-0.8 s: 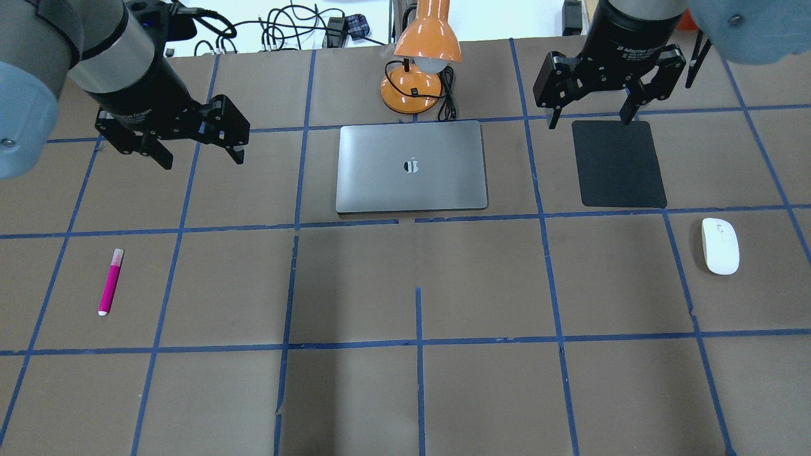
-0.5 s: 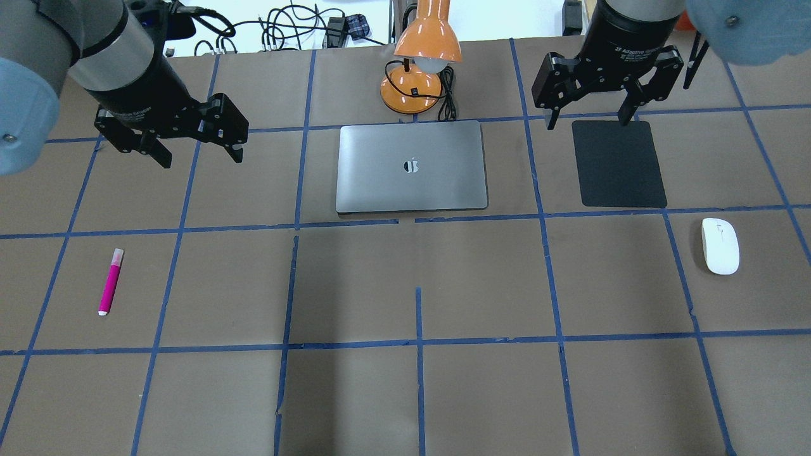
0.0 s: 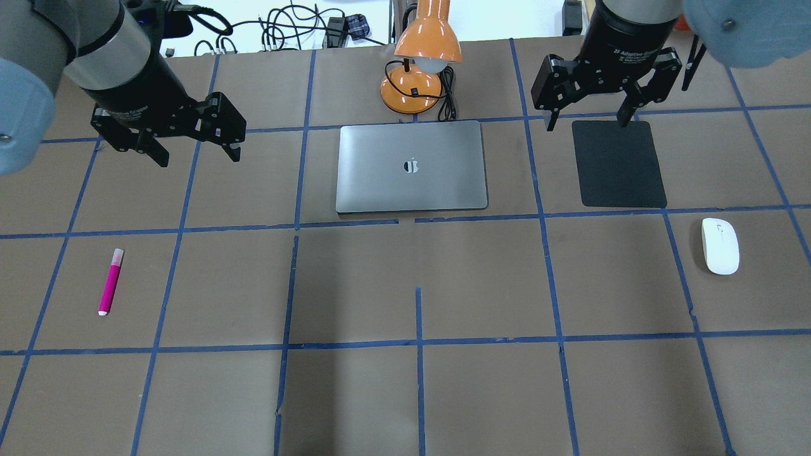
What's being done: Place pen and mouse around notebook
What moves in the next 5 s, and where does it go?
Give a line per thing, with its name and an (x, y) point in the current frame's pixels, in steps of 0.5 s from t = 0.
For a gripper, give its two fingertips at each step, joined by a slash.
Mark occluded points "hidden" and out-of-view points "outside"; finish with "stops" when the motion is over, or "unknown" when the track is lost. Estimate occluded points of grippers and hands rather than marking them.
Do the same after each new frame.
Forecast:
pink marker pen: (110, 282) (110, 282) (110, 282) (110, 282) (110, 282) (110, 282) (110, 282) (102, 277) (98, 270) (164, 249) (230, 228)
white computer mouse: (720, 246) (720, 246) (720, 246) (720, 246) (720, 246) (720, 246) (720, 246) (723, 238) (724, 229) (682, 196) (640, 163)
robot's left gripper: (170, 161)/(236, 156) (147, 159)/(214, 154) (62, 172)/(123, 174) (20, 236)/(69, 241) (68, 284)/(110, 288) (79, 290)/(119, 291) (85, 291)/(120, 291) (99, 291)/(107, 292) (89, 279)/(98, 278) (134, 246)/(144, 241) (219, 234)/(226, 227)
robot's right gripper: (550, 126)/(617, 123) (551, 131)/(617, 128) (571, 138)/(636, 136) (654, 169)/(711, 166) (695, 207)/(746, 209) (699, 230)/(748, 231) (697, 245)/(745, 244) (701, 249)/(738, 248) (703, 228)/(736, 227) (635, 165)/(666, 161) (612, 149)/(640, 147)

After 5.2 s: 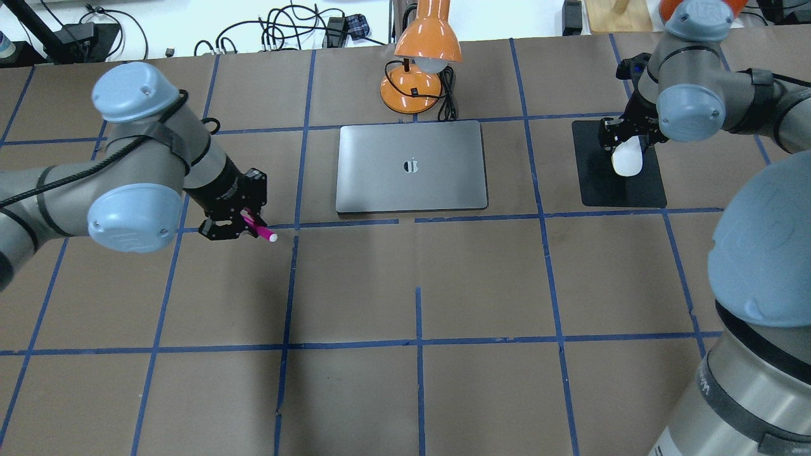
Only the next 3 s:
pink marker pen: (251, 222) (344, 232) (370, 243) (392, 253) (413, 263) stops
robot's left gripper: (255, 233)/(262, 225) (354, 239)/(357, 231) (402, 262)/(403, 253) (420, 262)/(420, 254) (418, 271)/(424, 239) (362, 259)/(404, 233) (261, 215)/(320, 207)
robot's right gripper: (609, 154)/(638, 153) (605, 167)/(633, 166) (604, 149)/(649, 147) (604, 136)/(652, 133) (597, 125)/(651, 122) (552, 122)/(613, 116) (535, 125)/(603, 119)

